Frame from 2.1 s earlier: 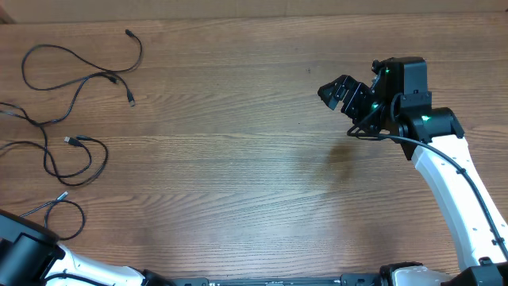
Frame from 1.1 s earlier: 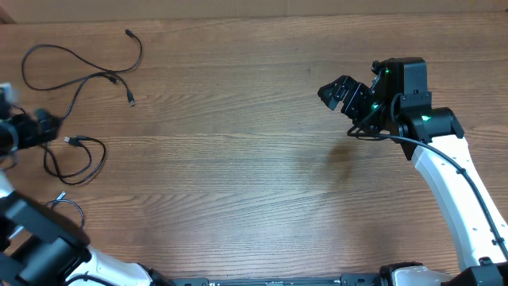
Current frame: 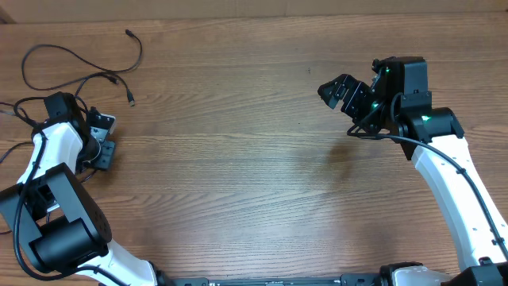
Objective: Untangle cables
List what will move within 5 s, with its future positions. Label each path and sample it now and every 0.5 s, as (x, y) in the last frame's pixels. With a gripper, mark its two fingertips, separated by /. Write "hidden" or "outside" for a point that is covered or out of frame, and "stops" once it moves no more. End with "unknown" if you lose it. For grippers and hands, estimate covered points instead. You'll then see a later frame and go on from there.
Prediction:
black cable with silver plugs: (49, 183) (49, 184) (49, 186) (48, 192) (44, 199) (44, 203) (44, 207) (43, 208) stops
robot's left gripper: (93, 159)/(109, 162) (101, 167)/(111, 169) (112, 168)/(112, 168) (117, 172)/(118, 172) (90, 188)/(90, 188) (104, 196)/(104, 196) (88, 204)/(88, 204) (75, 209)/(75, 209) (67, 206)/(85, 199) (49, 197)/(89, 186) (71, 113)/(120, 120)

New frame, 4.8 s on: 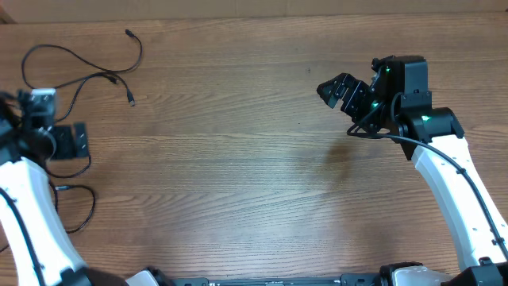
robot's left gripper: (38, 138)/(86, 135) (125, 120)/(170, 141) (137, 167)/(184, 195) (146, 216)/(195, 250) (150, 241)/(199, 275) stops
robot's right gripper: (320, 90)/(348, 109) (319, 97)/(347, 116) (319, 103)/(347, 123) (319, 102)/(347, 122) (319, 102)/(347, 122) (321, 103)/(350, 120) (357, 126)/(394, 144) (379, 140)/(418, 158) (383, 133)/(423, 151) (403, 135)/(446, 157) (418, 158)/(466, 175)

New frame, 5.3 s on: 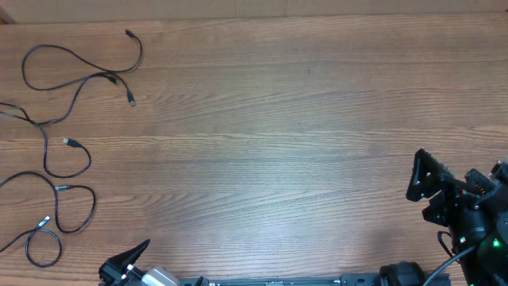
robot's right gripper: (419, 154)/(468, 171) (419, 154)/(468, 171) (419, 154)/(468, 171) (414, 168)/(462, 186) (398, 159)/(442, 175) (378, 163)/(419, 168) (365, 160)/(403, 161) (358, 160)/(395, 159) (364, 159)/(403, 158) (368, 159)/(410, 158) (367, 159)/(412, 157)

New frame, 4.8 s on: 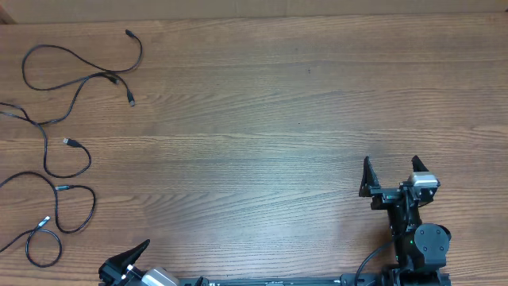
robot's left gripper: (150, 241)/(199, 275) (150, 241)/(199, 275) (150, 241)/(199, 276) (150, 241)/(199, 275) (154, 251)/(201, 284) (157, 238)/(205, 265) (173, 195)/(213, 221) (177, 178)/(215, 200) (177, 167)/(214, 185) (166, 165)/(204, 175) (153, 165)/(194, 171)

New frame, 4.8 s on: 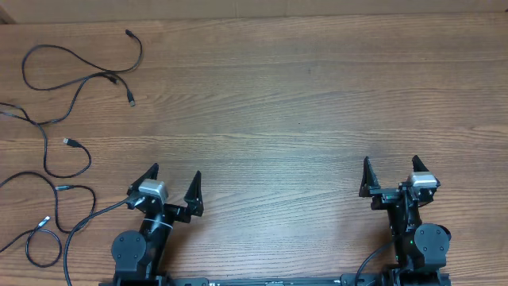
robot's left gripper: (157, 165)/(197, 171) (148, 165)/(190, 170) (138, 166)/(181, 168) (134, 168)/(177, 167) stops

